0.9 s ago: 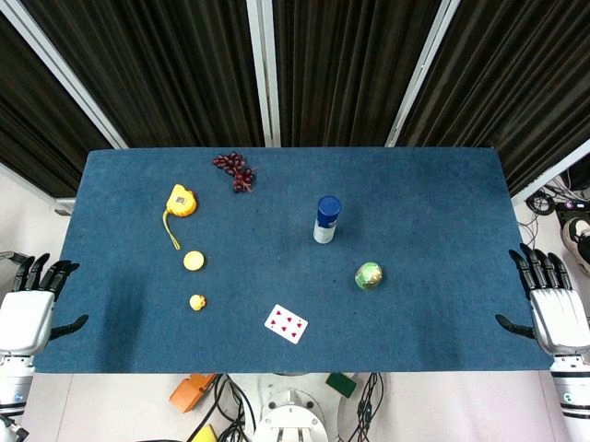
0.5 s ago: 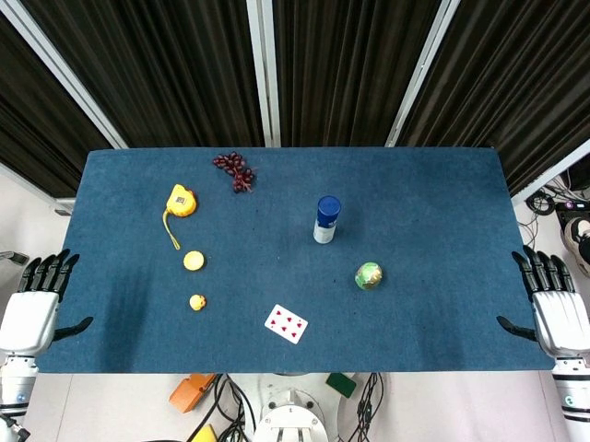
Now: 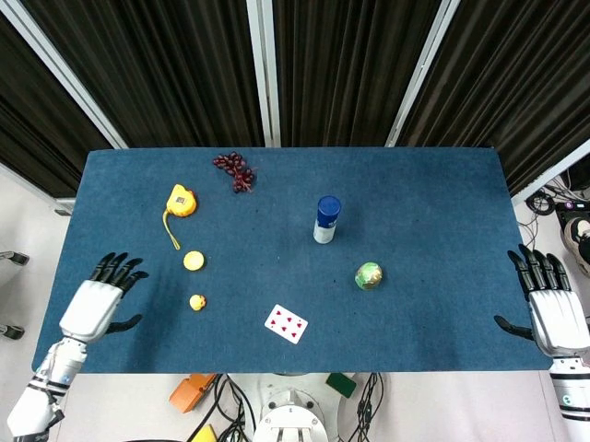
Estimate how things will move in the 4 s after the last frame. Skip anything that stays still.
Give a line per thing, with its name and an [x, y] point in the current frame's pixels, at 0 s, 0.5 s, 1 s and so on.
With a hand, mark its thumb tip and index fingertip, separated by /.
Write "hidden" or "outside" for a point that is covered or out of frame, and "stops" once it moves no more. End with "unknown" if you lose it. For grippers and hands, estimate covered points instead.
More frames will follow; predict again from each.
small yellow toy duck: [197, 302] [197, 302] [197, 302] [196, 297] [194, 270] [193, 259] stops
left robot hand: [141, 317]/[147, 274] [192, 318]/[206, 285] [194, 309]/[204, 288] [193, 305]/[201, 284] [191, 278]/[196, 257] [190, 268]/[195, 247] [189, 269]/[195, 248] [184, 272]/[195, 244] [147, 264]/[149, 227]
right robot hand: [494, 317]/[509, 251] [497, 318]/[512, 252] [497, 318]/[513, 252] [498, 318]/[513, 252] [498, 318]/[514, 253] [499, 319]/[516, 253] [500, 319]/[516, 253] stops

